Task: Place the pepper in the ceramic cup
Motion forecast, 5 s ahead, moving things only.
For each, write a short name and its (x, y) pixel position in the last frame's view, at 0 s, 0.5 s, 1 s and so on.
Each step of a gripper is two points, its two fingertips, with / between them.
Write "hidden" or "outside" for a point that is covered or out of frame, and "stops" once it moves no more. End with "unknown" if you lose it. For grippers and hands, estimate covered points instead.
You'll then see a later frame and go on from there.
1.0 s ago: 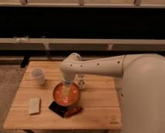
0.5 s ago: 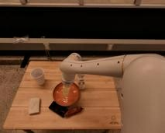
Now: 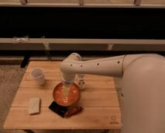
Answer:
dark red pepper: (73, 112) (73, 112) (73, 112) (73, 112) (73, 112) (73, 112) (73, 112) (73, 112) (74, 112) (77, 112) (79, 114)
orange ceramic bowl: (67, 94) (67, 94) (67, 94) (67, 94) (67, 94) (67, 94) (67, 94) (65, 93) (62, 90) stops
robot's right gripper: (64, 96)/(65, 80) (64, 96)/(65, 80) (65, 96)/(65, 80) (70, 101)/(70, 84) (74, 114)/(76, 95) (77, 120)/(80, 100) (78, 121)/(82, 103) (75, 120)/(77, 102) (69, 121)/(70, 103) (67, 117)/(67, 109) (68, 113)/(68, 112)

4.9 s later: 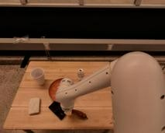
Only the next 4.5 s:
dark red pepper: (79, 114) (79, 112) (78, 105) (74, 93) (66, 82) (55, 72) (47, 66) (39, 67) (34, 68) (32, 69)
robot's right gripper: (68, 113)/(68, 112) (68, 112)/(68, 111) (69, 107)/(69, 106) (67, 94)/(67, 93) (55, 85)/(55, 84) (43, 75)/(43, 74) (35, 68)/(35, 67) (27, 68)/(27, 67) (20, 69)/(20, 68) (21, 74)/(17, 66)

